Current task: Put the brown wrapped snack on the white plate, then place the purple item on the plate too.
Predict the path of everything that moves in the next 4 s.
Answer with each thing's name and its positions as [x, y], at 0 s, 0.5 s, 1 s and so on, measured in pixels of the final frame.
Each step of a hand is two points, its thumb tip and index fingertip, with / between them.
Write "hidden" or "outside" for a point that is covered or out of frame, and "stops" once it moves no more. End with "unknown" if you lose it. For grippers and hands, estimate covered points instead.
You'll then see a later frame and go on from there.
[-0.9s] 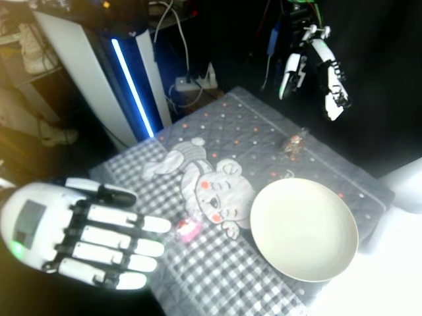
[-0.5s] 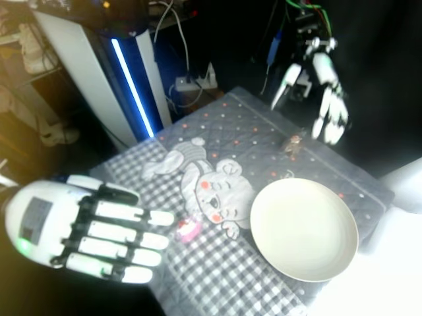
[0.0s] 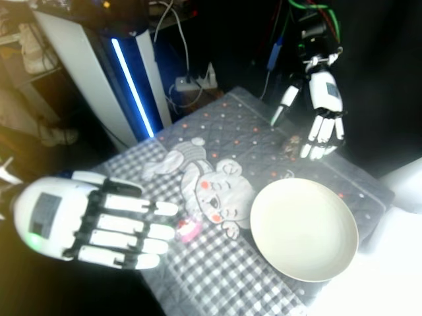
brown wrapped snack: [295, 144] [308, 135] [292, 169] [332, 222] [332, 222] [332, 222] [332, 222] hidden hidden
left robot hand: [142, 191]/[177, 209] [144, 190]/[180, 206] [152, 188]/[190, 202] [165, 199]/[214, 211] [168, 210]/[209, 223] [172, 216]/[196, 226] [236, 208]/[251, 210] [289, 194]/[320, 190] [305, 184]/[357, 176]
right robot hand: [272, 125]/[302, 157] [292, 134]/[307, 150] [276, 170]/[286, 184] [272, 157]/[332, 204] [251, 138]/[292, 173] [247, 128]/[289, 159] [249, 118]/[296, 148] [251, 110]/[301, 136] [253, 105]/[305, 130]

